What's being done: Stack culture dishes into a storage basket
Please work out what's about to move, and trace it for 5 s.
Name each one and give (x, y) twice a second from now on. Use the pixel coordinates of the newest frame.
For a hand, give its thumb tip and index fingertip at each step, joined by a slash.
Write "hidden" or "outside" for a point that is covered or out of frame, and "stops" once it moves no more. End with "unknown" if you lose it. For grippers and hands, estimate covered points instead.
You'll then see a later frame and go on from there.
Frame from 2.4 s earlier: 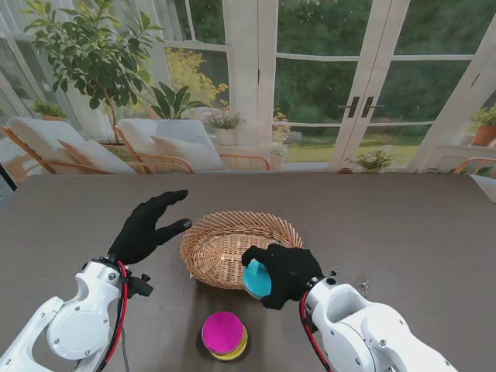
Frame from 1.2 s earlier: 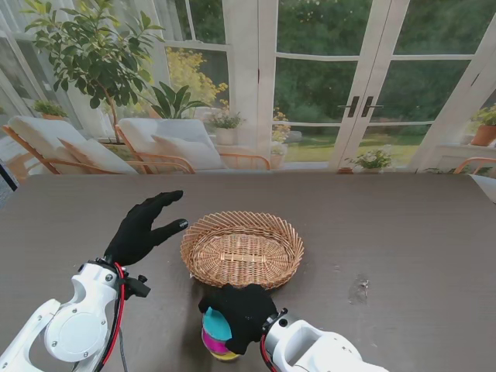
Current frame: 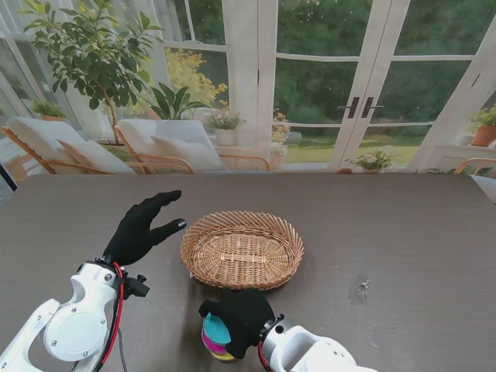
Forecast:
right black-gloved robot hand: (229, 349)/(202, 314) (227, 351)/(202, 316) (225, 354)/(200, 319) (227, 352)/(202, 319) (230, 350)/(206, 316) (228, 356)/(202, 320) (226, 360)/(197, 326) (228, 358)/(195, 330) (226, 360)/(191, 334) (229, 360)/(192, 336) (233, 359)/(193, 335)

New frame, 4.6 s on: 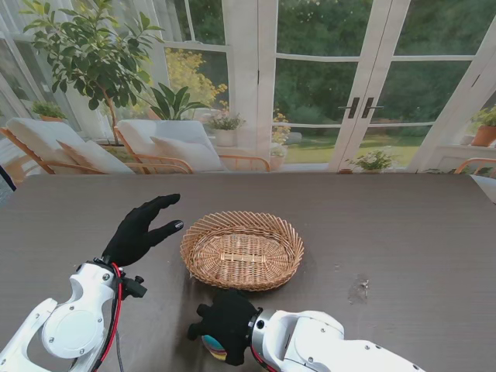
teal-lidded culture dish: (221, 333) (221, 333) (221, 332) (222, 331) (222, 331) (224, 332) (225, 332) (225, 333) (228, 335) (230, 336) (231, 337)
right black-gloved robot hand: (229, 360)/(192, 336) (234, 359)/(193, 335) (239, 356)/(194, 336) (243, 355)/(196, 339) (246, 356)/(198, 341) (250, 354)/(201, 342) (254, 353)/(202, 344) (255, 352)/(203, 345) (259, 354)/(205, 346) stops

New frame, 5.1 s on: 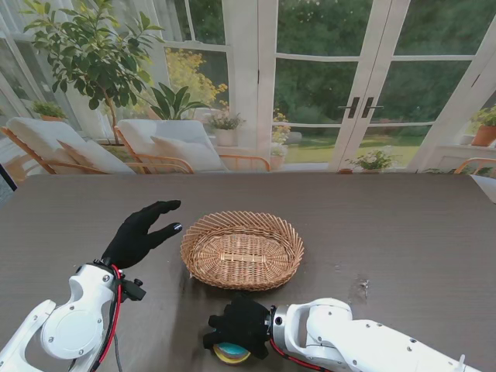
left black-gloved robot hand: (181, 227)/(179, 203) (179, 227)/(178, 204) (177, 227)/(177, 204) (177, 227)/(175, 204) (175, 227)/(174, 204) (174, 227)/(172, 204) (172, 227)/(171, 204) (171, 227)/(169, 204) stops
right black-gloved robot hand: (261, 356)/(208, 346) (262, 356)/(209, 345) (263, 356)/(209, 343) (262, 355)/(210, 342) (261, 354)/(210, 339) (261, 353)/(211, 338) (261, 353)/(211, 336) (260, 353)/(212, 335) (260, 353)/(213, 334) (260, 353)/(215, 333) (261, 353)/(218, 331)

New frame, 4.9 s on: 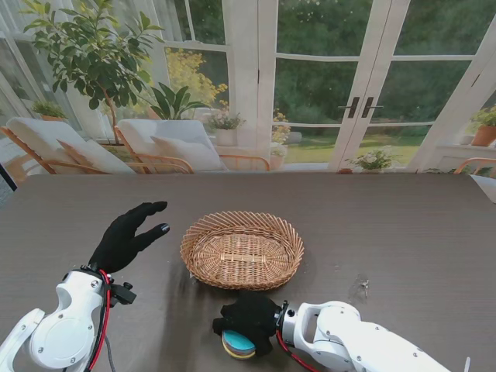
teal-lidded culture dish: (239, 332) (242, 330) (243, 324) (243, 306) (242, 281) (242, 254) (243, 239) (245, 236) (244, 238) stops
magenta-lidded culture dish: (239, 336) (242, 335) (243, 329) (243, 312) (241, 286) (241, 260) (243, 245) (244, 242) (244, 243) stops
yellow-lidded culture dish: (239, 340) (241, 339) (242, 335) (241, 317) (240, 291) (241, 265) (242, 250) stops
left black-gloved robot hand: (168, 227)/(166, 204) (167, 227)/(164, 205) (165, 228)/(163, 205) (164, 228)/(161, 205) (164, 228)/(160, 205) (164, 228)/(161, 207) (168, 229)/(165, 209) (172, 230)/(170, 211) (173, 231)/(170, 212) stops
right black-gloved robot hand: (261, 353)/(218, 332) (262, 353)/(220, 329) (263, 348)/(222, 322) (261, 332)/(222, 304) (258, 306)/(222, 276) (256, 279)/(223, 248) (255, 263)/(226, 234) (255, 259)/(228, 230) (254, 260)/(227, 232) stops

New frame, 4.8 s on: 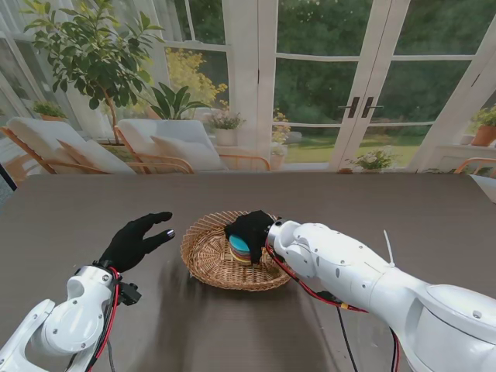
robot's right hand: (248, 250) (247, 250) (247, 249) (246, 248) (244, 247) (244, 248) (242, 248) (240, 247) (240, 247) (240, 244) (239, 241)

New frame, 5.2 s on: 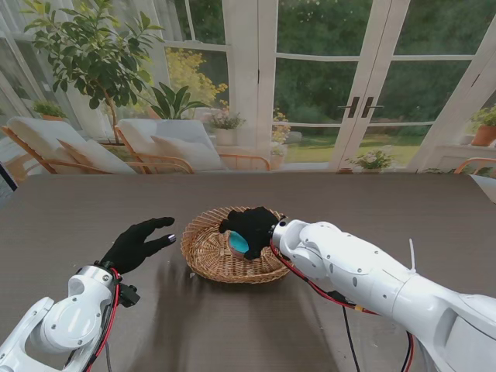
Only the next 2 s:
left black-gloved robot hand: (174, 238)/(173, 220) (176, 237)/(175, 219) (184, 234)/(185, 215) (189, 231)/(191, 210) (191, 229)/(193, 207)
right black-gloved robot hand: (247, 257)/(222, 230) (246, 246)/(225, 218) (250, 224)/(246, 202) (285, 213)/(283, 190) (310, 213)/(308, 191)

